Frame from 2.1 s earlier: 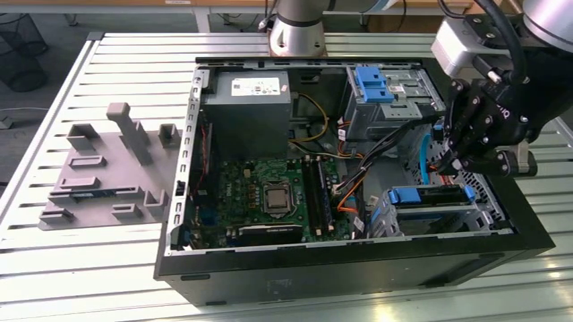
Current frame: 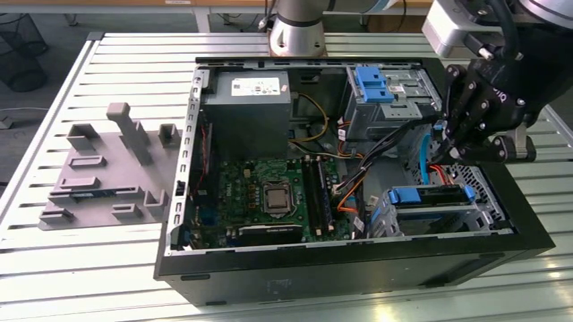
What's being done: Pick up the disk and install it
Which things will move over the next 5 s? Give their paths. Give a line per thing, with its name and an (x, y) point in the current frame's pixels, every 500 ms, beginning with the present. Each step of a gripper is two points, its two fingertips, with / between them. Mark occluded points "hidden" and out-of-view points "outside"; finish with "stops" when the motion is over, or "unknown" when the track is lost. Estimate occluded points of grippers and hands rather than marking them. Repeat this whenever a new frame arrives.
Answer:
black robot gripper: (432, 157)/(438, 163) (432, 154)/(438, 161) (431, 149)/(437, 156) (431, 143)/(437, 150) (430, 139)/(436, 146) (429, 134)/(435, 142) (428, 132)/(434, 140) (427, 130)/(434, 138) (426, 128)/(433, 136) stops

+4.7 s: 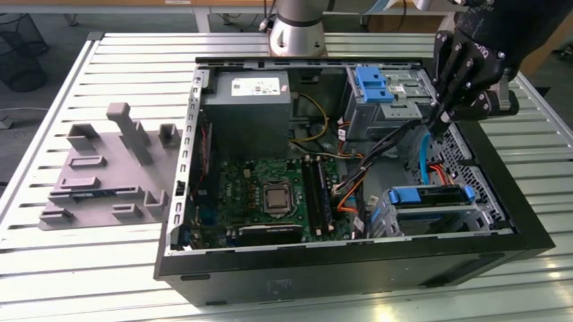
black robot gripper: (425, 125)/(432, 133) (425, 125)/(431, 133) (424, 122)/(430, 130) (424, 124)/(430, 133) (425, 127)/(431, 138) (425, 131)/(432, 143) (424, 134)/(432, 146) (424, 137)/(431, 148) (423, 140)/(430, 150) stops

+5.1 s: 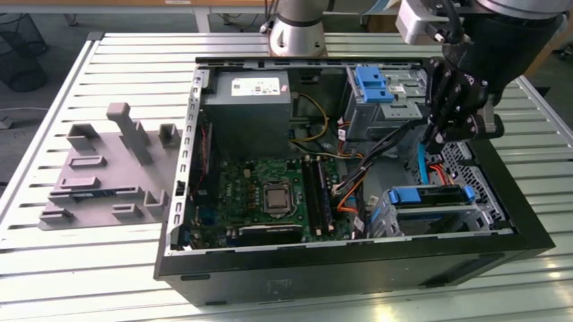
black robot gripper: (422, 143)/(429, 152) (423, 145)/(429, 155) (424, 146)/(430, 156) (424, 146)/(430, 156) (424, 147)/(430, 156) (424, 148)/(430, 157) (425, 150)/(430, 159) stops

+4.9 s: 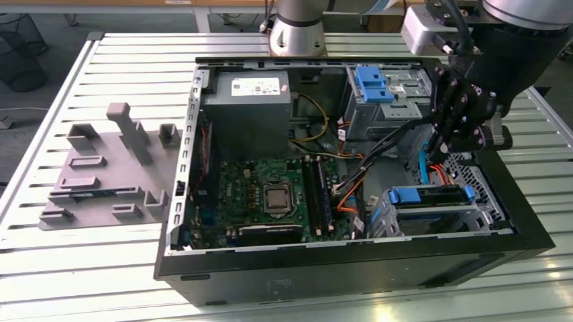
black robot gripper: (427, 154)/(432, 161) (428, 156)/(432, 163) (428, 157)/(432, 165) (428, 157)/(432, 165) (428, 157)/(432, 165) (428, 158)/(432, 165) (428, 158)/(432, 165) (428, 158)/(432, 165) (428, 160)/(432, 167) (427, 165)/(432, 173) (427, 167)/(432, 174)

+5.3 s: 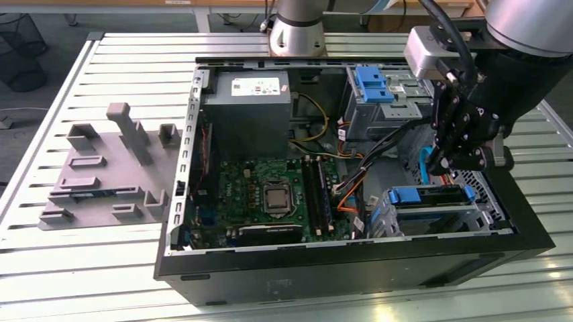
black robot gripper: (427, 168)/(432, 175) (427, 173)/(431, 180) (426, 176)/(431, 183) (426, 179)/(431, 186) (426, 182)/(431, 189) stops

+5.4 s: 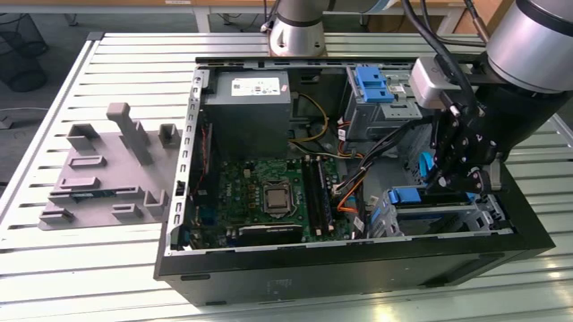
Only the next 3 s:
black robot gripper: (425, 185)/(430, 192) (425, 186)/(429, 193) (425, 185)/(430, 195) (425, 183)/(431, 198) (428, 177)/(435, 191) (431, 172)/(439, 185) (434, 167)/(441, 180)

